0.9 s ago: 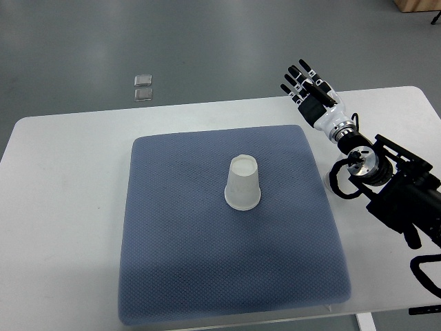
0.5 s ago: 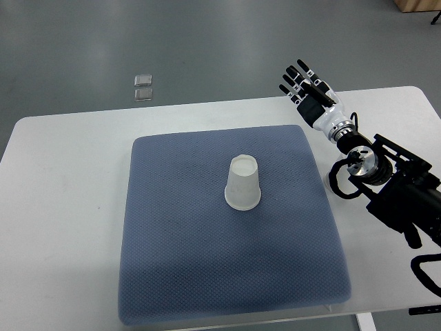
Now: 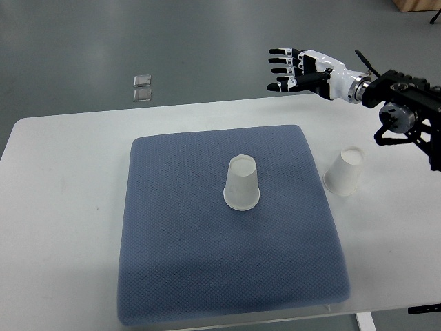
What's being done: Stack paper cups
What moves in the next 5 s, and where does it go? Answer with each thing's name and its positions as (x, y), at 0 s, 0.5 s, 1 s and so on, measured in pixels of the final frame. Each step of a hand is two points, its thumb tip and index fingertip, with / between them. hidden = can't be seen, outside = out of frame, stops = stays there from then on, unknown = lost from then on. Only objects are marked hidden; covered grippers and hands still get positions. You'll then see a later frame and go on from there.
white paper cup: (345, 172) (345, 172) (345, 172) (345, 172) (345, 172) (345, 172) (345, 172) (345, 172) (350, 151) (372, 90) (351, 66)
black and white robot hand: (269, 88)/(270, 51) (351, 125)/(315, 97) (365, 128)/(323, 101) (368, 138)/(336, 109) (369, 163)/(343, 132) (357, 175)/(334, 143) (356, 177)/(336, 148) (354, 172)/(338, 152) (359, 150)/(344, 132) (384, 86)/(362, 69) (365, 62)/(339, 44)

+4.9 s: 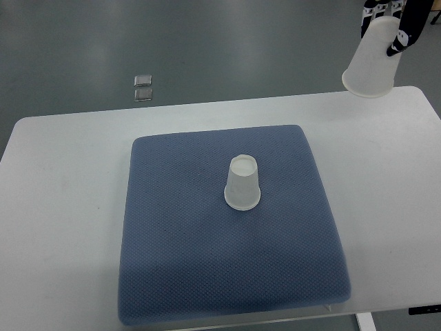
white paper cup: (373, 59) (256, 99) (238, 127) (237, 140) (242, 144) (243, 149) (245, 156) (246, 164) (245, 173) (243, 180) (243, 180)
black and white robot hand: (389, 54)/(362, 37) (266, 94)/(241, 74) (247, 123)/(223, 105) (244, 137)/(223, 120) (248, 141)/(228, 124) (250, 147)/(230, 130) (253, 153)/(233, 137) (250, 143)/(233, 122) (238, 106)/(227, 74) (225, 59)/(226, 20) (302, 21)/(309, 13)

